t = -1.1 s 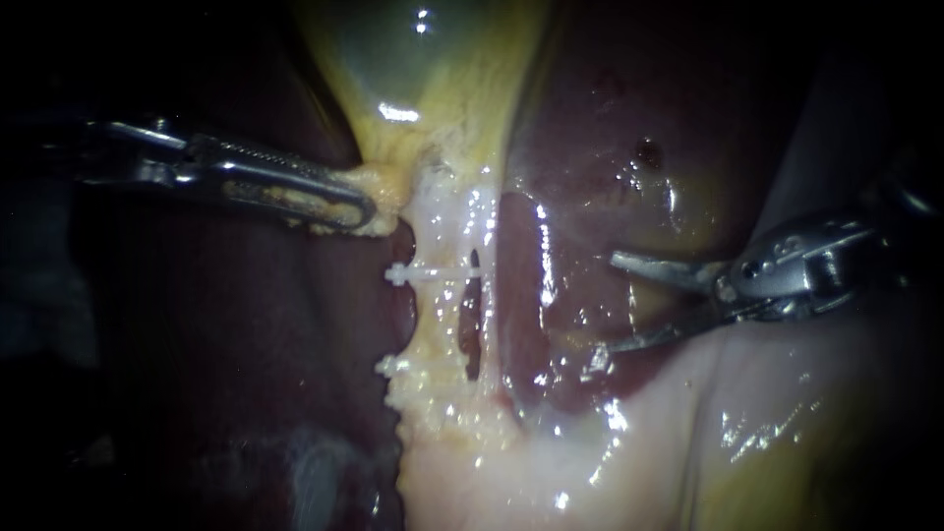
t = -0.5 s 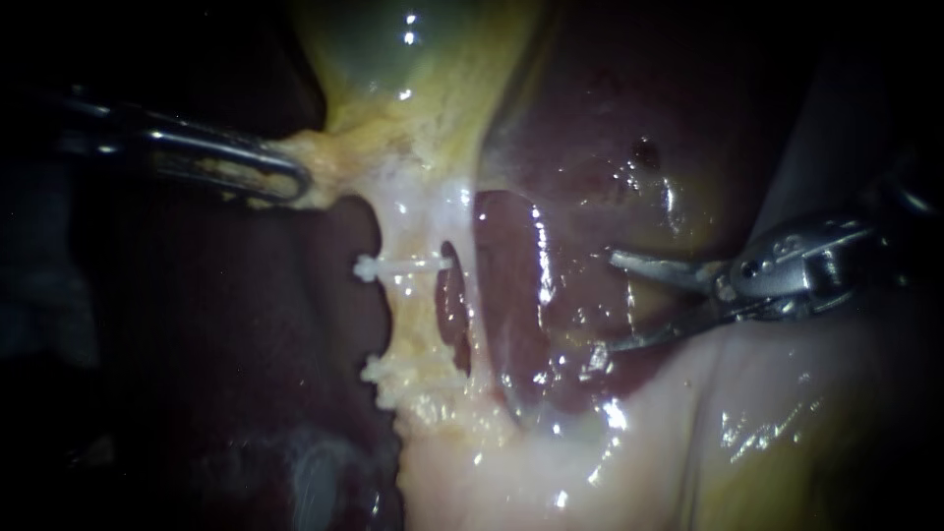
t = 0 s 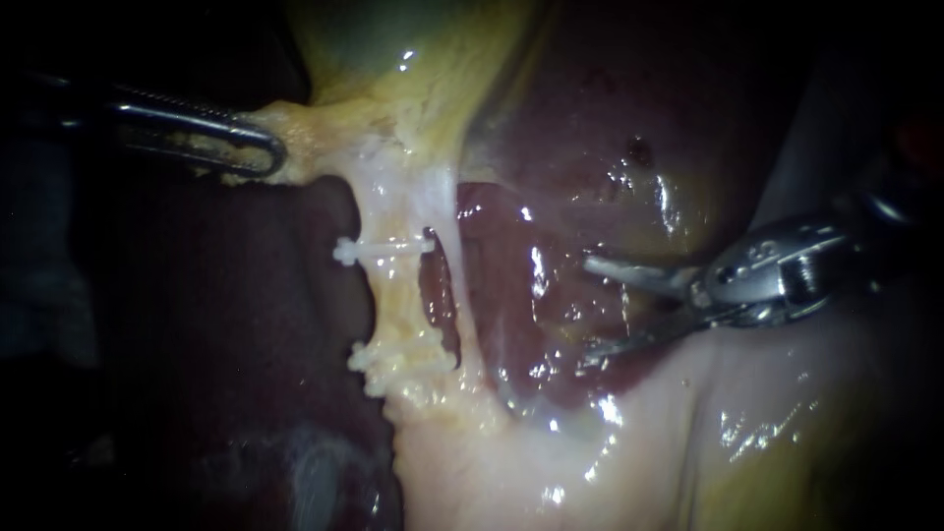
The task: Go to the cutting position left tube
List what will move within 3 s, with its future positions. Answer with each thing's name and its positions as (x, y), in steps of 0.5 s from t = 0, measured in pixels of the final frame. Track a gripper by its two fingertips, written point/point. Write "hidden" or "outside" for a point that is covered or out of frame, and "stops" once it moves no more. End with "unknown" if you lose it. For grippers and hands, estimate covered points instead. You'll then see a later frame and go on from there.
right gripper: (584, 263)/(580, 358) (527, 263)/(520, 349) (470, 264)/(461, 341) (424, 264)/(410, 332) (420, 265)/(394, 326) (358, 276)/(327, 332) (301, 296)/(298, 357)

